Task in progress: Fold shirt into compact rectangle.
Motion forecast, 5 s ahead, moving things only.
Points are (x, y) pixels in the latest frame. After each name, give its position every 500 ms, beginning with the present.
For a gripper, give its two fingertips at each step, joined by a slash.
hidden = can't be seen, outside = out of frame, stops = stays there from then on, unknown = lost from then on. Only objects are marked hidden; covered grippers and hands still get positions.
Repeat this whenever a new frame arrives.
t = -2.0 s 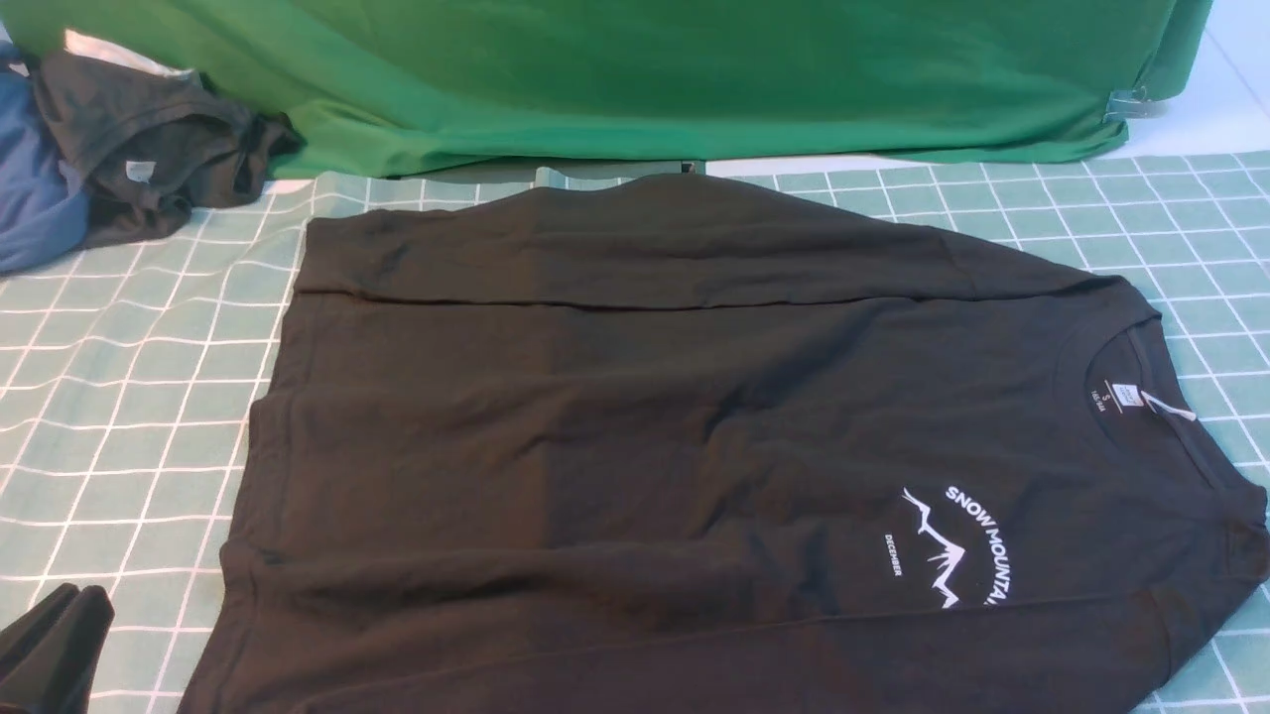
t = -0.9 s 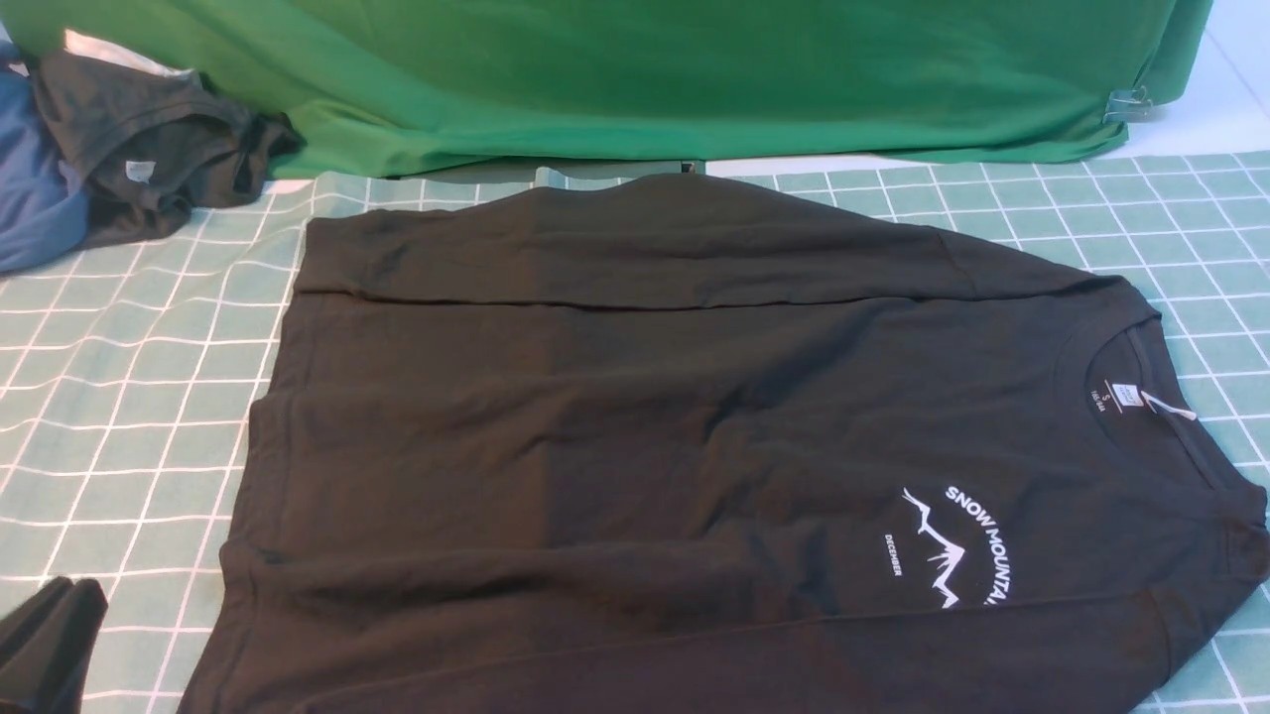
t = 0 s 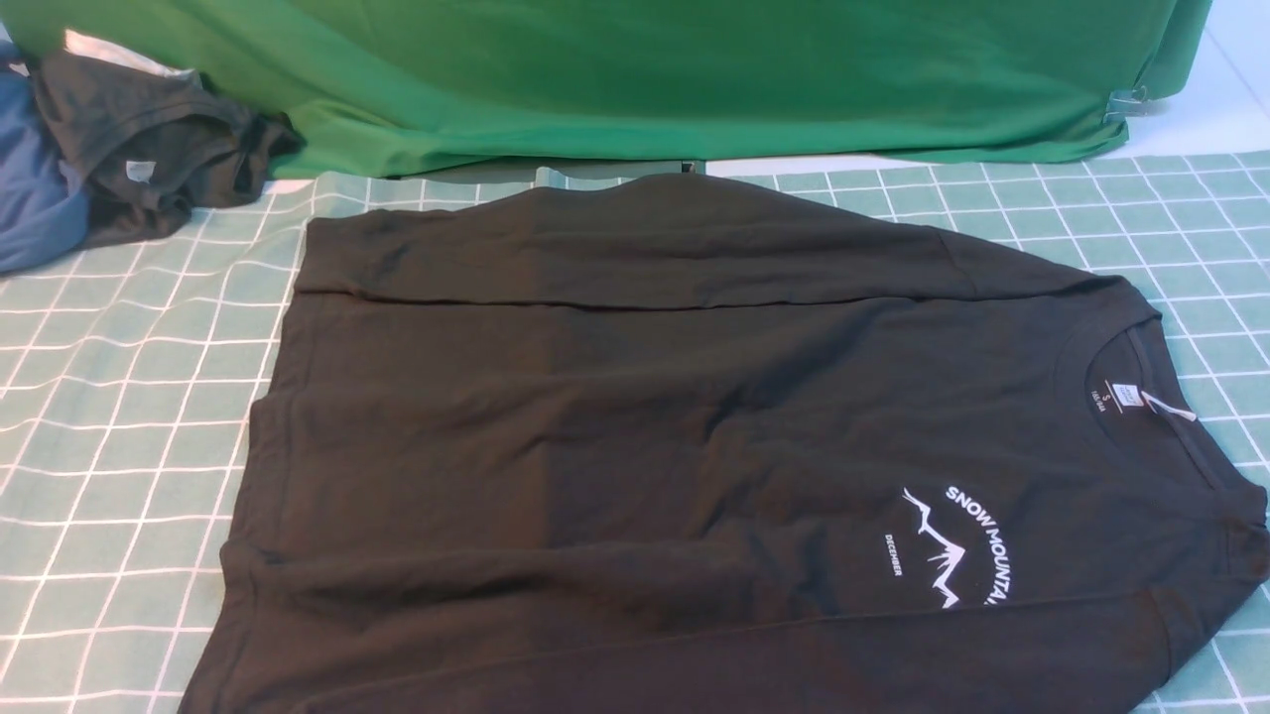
black long-sleeve shirt: (695, 476) (695, 476) (695, 476) (695, 476) (695, 476) (695, 476) (678, 465) stops
robot's left gripper: outside (244, 660)/(244, 660) outside outside outside (231, 690)/(232, 690) (214, 392)/(214, 393) (237, 350)/(238, 350) (216, 321)/(253, 329) (167, 508)/(230, 511) outside

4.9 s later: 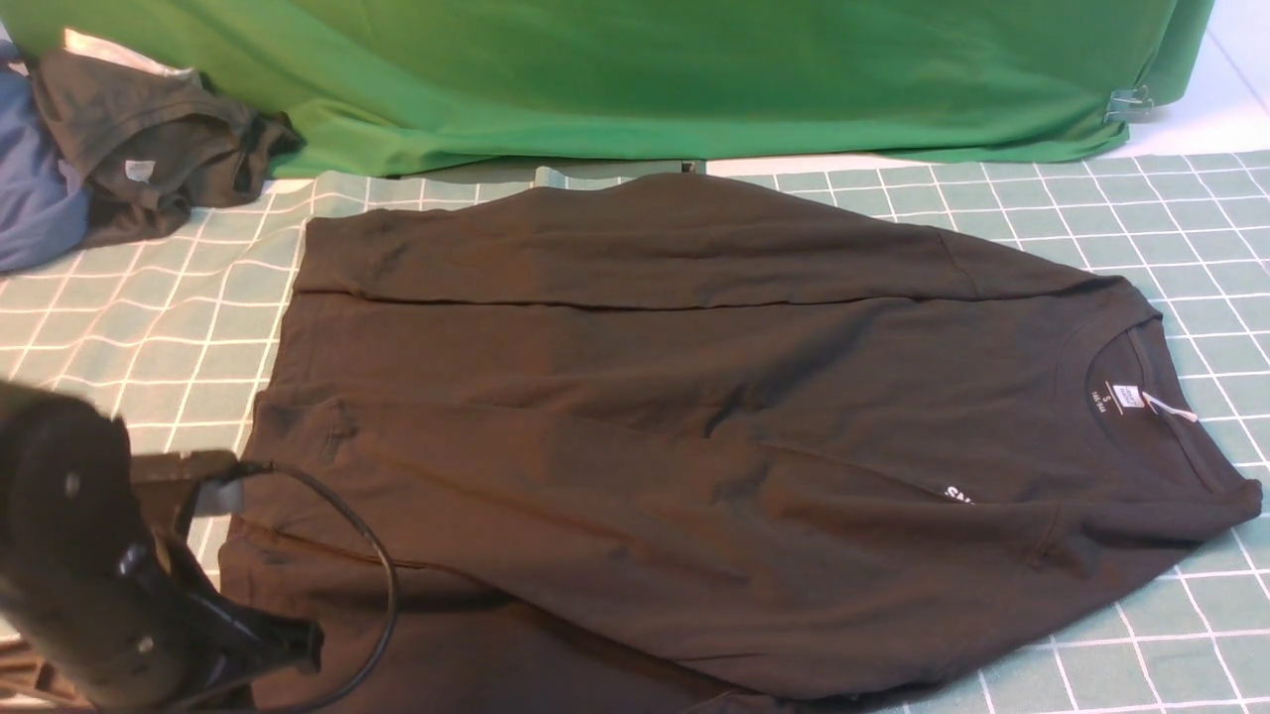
black long-sleeve shirt: (671, 460) (671, 460) (671, 460) (666, 476) (663, 486) (663, 486) (666, 493) (675, 509) stops
robot's left gripper: outside outside/(260, 712) outside outside outside outside outside outside outside (112, 491)/(134, 487) (272, 320)/(298, 314)
robot's right gripper: outside outside outside (1264, 569)/outside (1080, 684)/(1097, 655) outside/(933, 680) outside outside outside outside outside

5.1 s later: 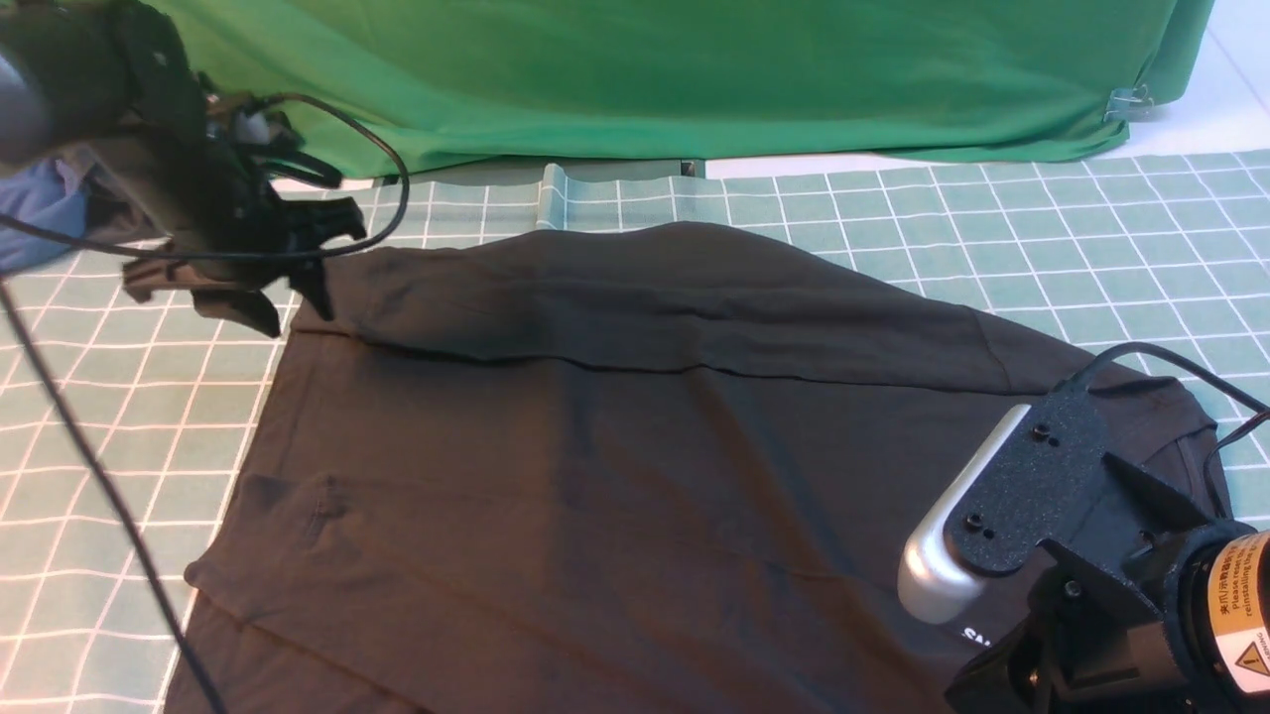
robot's left gripper: (285, 328)/(328, 315) (314, 334)/(377, 303) (337, 304)/(340, 303) (306, 245)/(308, 244) (230, 485)/(233, 484) (230, 658)/(239, 655) outside/(266, 702) (241, 329)/(246, 328) (307, 252)/(345, 247) (284, 294)/(357, 281) (342, 291)/(345, 290)
robot's right gripper: outside outside/(962, 712) outside (1137, 434)/(1141, 432) (1198, 403)/(1200, 402) (1143, 389)/(1146, 387) (1142, 389)/(1145, 388) (1124, 358)/(1127, 357) (1198, 358)/(1214, 356) stops

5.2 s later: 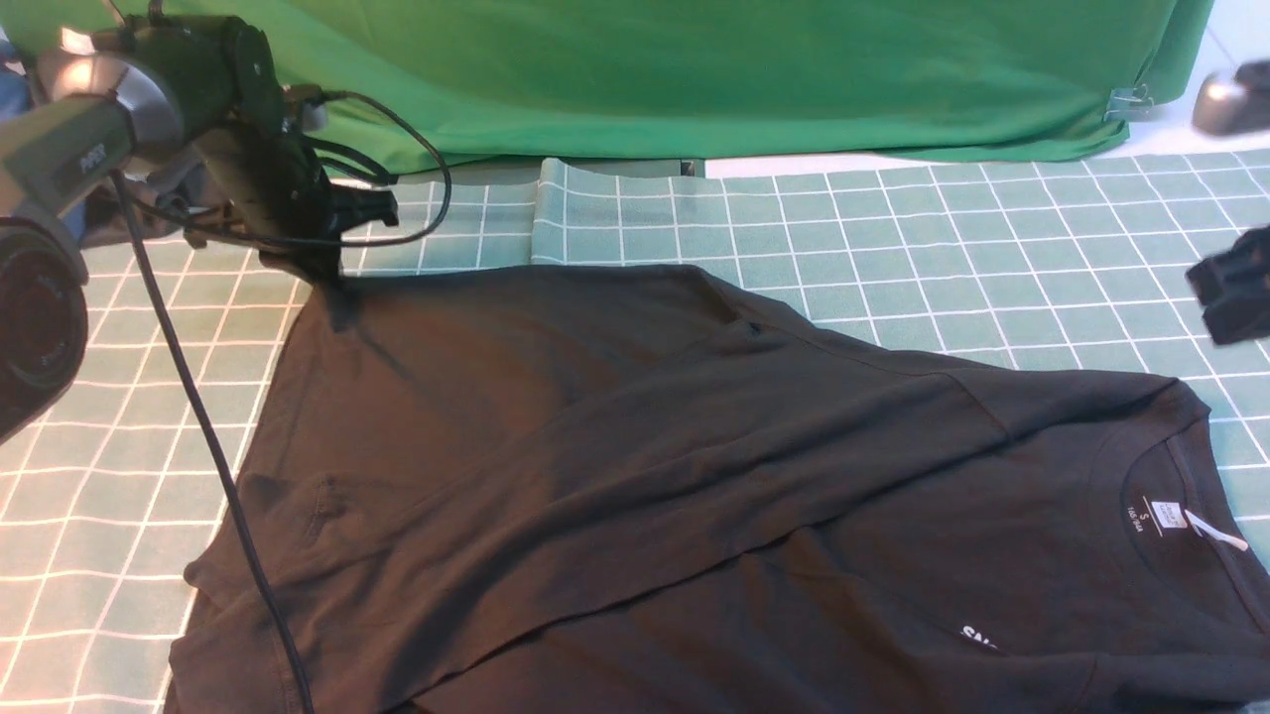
black long-sleeve shirt: (679, 526) (676, 520) (675, 518) (668, 499) (660, 479) (655, 464) (655, 464) (655, 464) (654, 464) (648, 467) (643, 470)
robot's left gripper: (329, 278)/(331, 278) (318, 253)/(320, 253) (319, 253)/(320, 253) (304, 195)/(306, 195) (250, 178)/(268, 177) (214, 73)/(224, 72) (141, 712)/(146, 711) outside outside outside outside
robot's right gripper: (1207, 336)/(1229, 332) (1100, 377)/(1173, 359) (1078, 421)/(1111, 407) (1085, 301)/(1089, 299) (1058, 265)/(1111, 252) (1137, 182)/(1169, 176) (1133, 316)/(1136, 315) (1094, 307)/(1098, 306) (1098, 360)/(1102, 358) (931, 545)/(935, 529) outside/(869, 664)

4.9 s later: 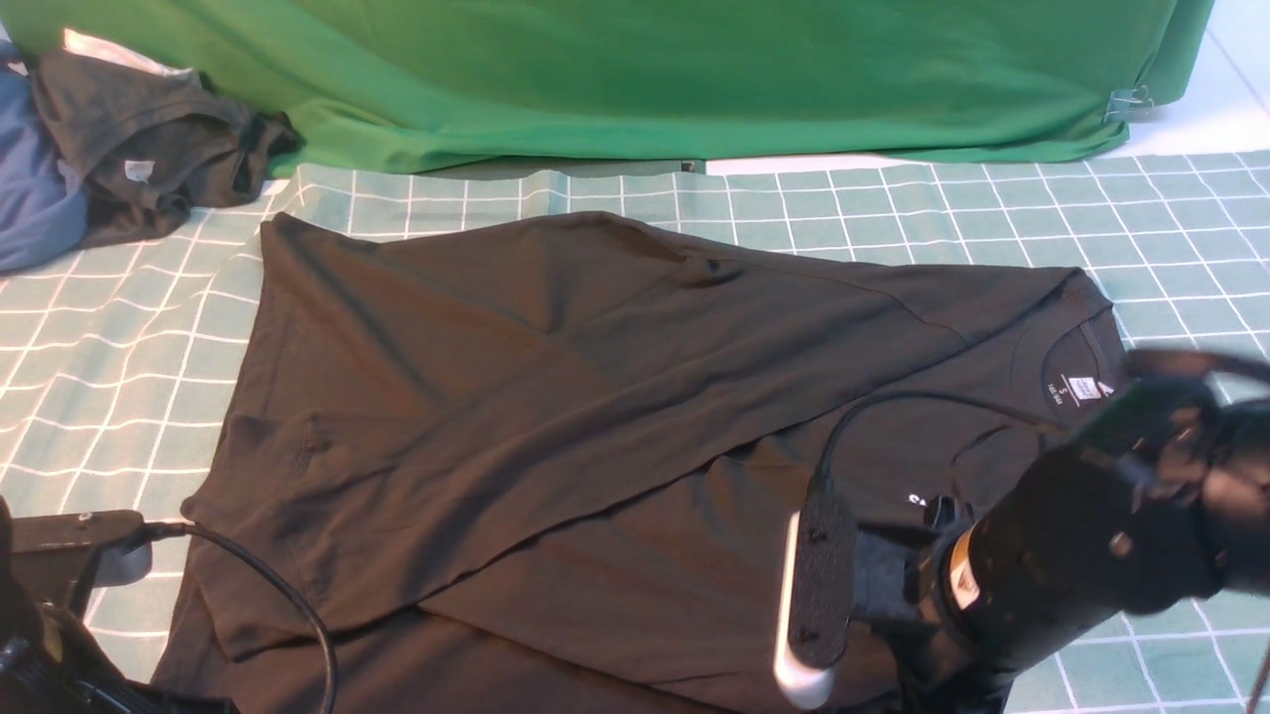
black long-sleeve shirt: (643, 470) (643, 468) (644, 462) (645, 458) (645, 460) (645, 460) (645, 460) (641, 460) (636, 420) (645, 353) (635, 325)
robot's left gripper: outside outside (88, 712)/(91, 712) (141, 642)/(144, 642) outside outside outside (169, 643)/(171, 643) (147, 433)/(149, 433) (230, 176)/(231, 175) (274, 163)/(275, 163)
robot's right gripper: outside/(869, 655) outside/(847, 661) (878, 672)/(879, 664) (887, 581)/(888, 575) (882, 619)/(882, 612) (879, 618)/(880, 611) (879, 618)/(879, 612) (879, 619)/(880, 613) (850, 494)/(851, 488) (822, 252)/(824, 248) (772, 228)/(778, 219)

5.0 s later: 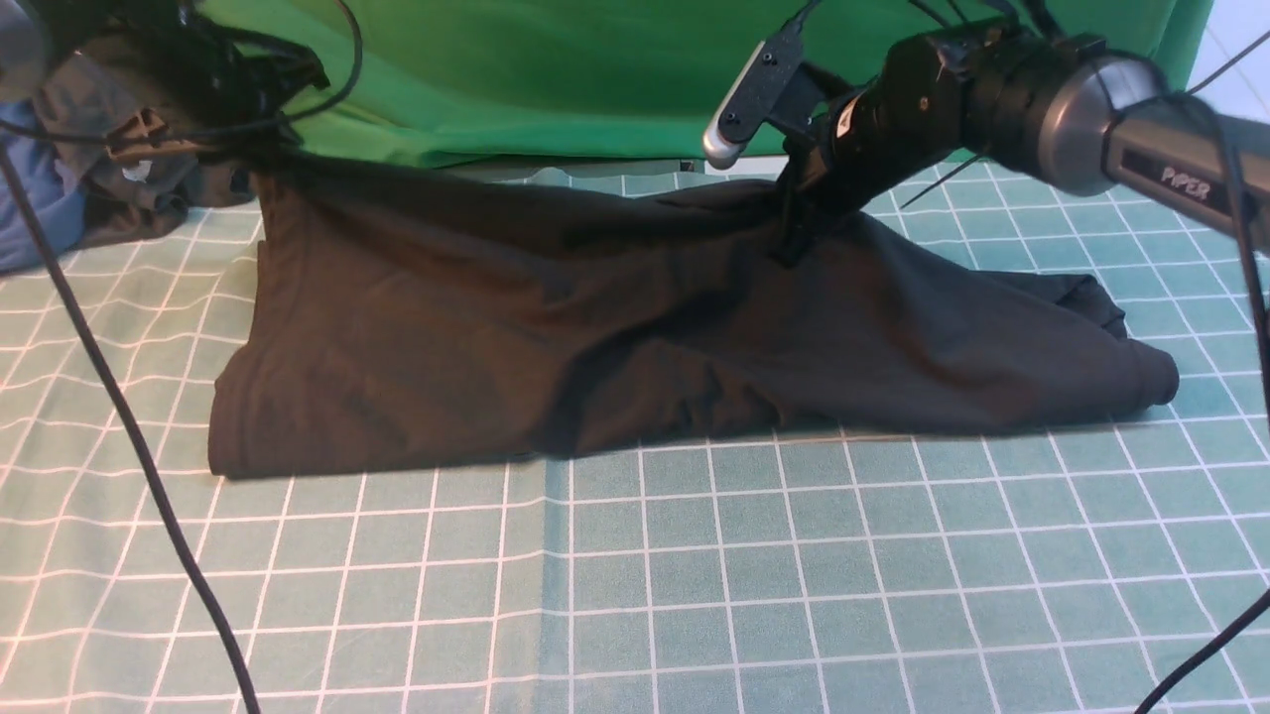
black long-sleeve shirt: (635, 325) (645, 341) (645, 341) (642, 342) (640, 343) (631, 365) (616, 401) (602, 455) (587, 556) stops
robot's left gripper: (274, 163)/(275, 163) (184, 152)/(239, 143) (222, 351)/(223, 350) (203, 374)/(286, 365) (263, 426)/(269, 425) (196, 391)/(199, 391) (196, 398)/(199, 398) (79, 510)/(83, 510) (0, 579)/(39, 571) (48, 507)/(133, 487) (254, 534)/(254, 534)
robot's right gripper: (772, 228)/(778, 219) (776, 195)/(810, 155) (999, 115)/(1003, 113) (1044, 184)/(1047, 182) (1137, 181)/(1140, 180) (1147, 324)/(1215, 322) (1083, 413)/(1103, 412) (1177, 531)/(1184, 531) (1218, 652)/outside (1061, 517)/(1121, 492) (1009, 567)/(1039, 552)

